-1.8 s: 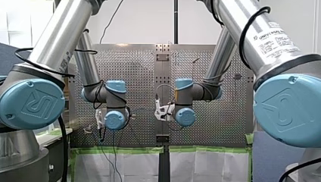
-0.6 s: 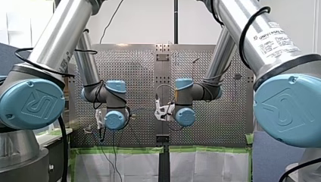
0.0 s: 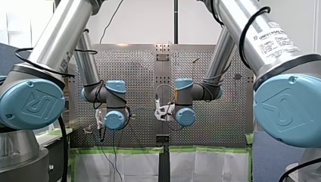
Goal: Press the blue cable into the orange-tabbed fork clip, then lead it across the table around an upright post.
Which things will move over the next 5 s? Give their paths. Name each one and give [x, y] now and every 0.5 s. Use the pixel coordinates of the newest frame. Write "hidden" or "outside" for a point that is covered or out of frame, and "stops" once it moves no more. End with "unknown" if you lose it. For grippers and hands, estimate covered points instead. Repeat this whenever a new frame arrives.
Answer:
blue cable: [114, 144] [114, 144] [114, 144] [114, 144] [114, 144] [114, 144] [114, 144] [112, 146] [112, 146] [111, 147] [107, 146]
robot's left gripper: [126, 111] [126, 111] [126, 111] [126, 111] [126, 111] [126, 111] [126, 111] [125, 117] [124, 117] [124, 117] [118, 117]
robot's right gripper: [172, 107] [172, 107] [172, 107] [172, 107] [172, 107] [172, 107] [172, 107] [172, 107] [169, 111] [169, 126] [169, 118]

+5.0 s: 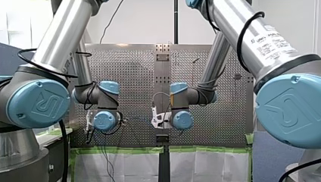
blue cable: [107, 146] [101, 137] [104, 137] [104, 140] [106, 144] [107, 145] [107, 147] [107, 146] [105, 148] stops
robot's left gripper: [118, 117] [113, 106] [115, 104] [115, 111] [117, 112] [116, 121] [118, 124] [117, 122] [114, 125] stops
robot's right gripper: [169, 118] [169, 101] [165, 99] [162, 108] [161, 116] [162, 114] [162, 120] [163, 120] [161, 122] stops

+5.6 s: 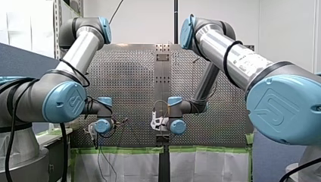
blue cable: [102, 147] [104, 147] [102, 147] [104, 147] [106, 147] [110, 148] stops
robot's right gripper: [163, 121] [166, 121] [169, 120] stops

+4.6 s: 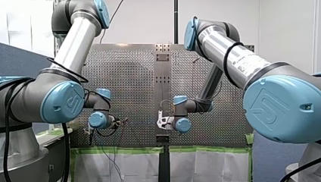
robot's left gripper: [117, 123] [118, 123] [123, 121] [127, 117] [129, 120] [129, 129] [133, 126] [132, 123] stops

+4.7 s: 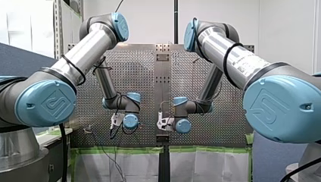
blue cable: [116, 148] [116, 147] [117, 146] [119, 140] [121, 135] [123, 131] [124, 128] [124, 124] [125, 121] [126, 119] [127, 116]
robot's left gripper: [133, 122] [135, 122] [137, 119] [142, 106] [146, 93] [148, 83] [149, 74] [152, 68] [156, 61] [158, 57] [162, 53]
robot's right gripper: [169, 122] [169, 122] [170, 120] [172, 111] [172, 96] [174, 79] [179, 64] [182, 60] [183, 51] [190, 47] [198, 45]

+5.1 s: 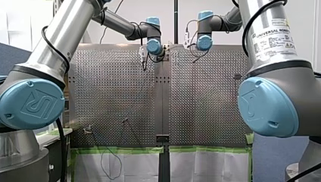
blue cable: [128, 115] [130, 114] [136, 115] [140, 115] [143, 115] [145, 117] [147, 118] [148, 117] [148, 116] [149, 115] [151, 113]
robot's left gripper: [162, 52] [166, 49] [172, 51] [173, 53] [175, 57] [176, 63] [175, 67] [174, 68] [176, 68] [175, 70] [173, 70]
robot's right gripper: [200, 45] [206, 44] [212, 45] [217, 47] [218, 56] [217, 66] [216, 71] [215, 75] [215, 76] [216, 79] [217, 89]

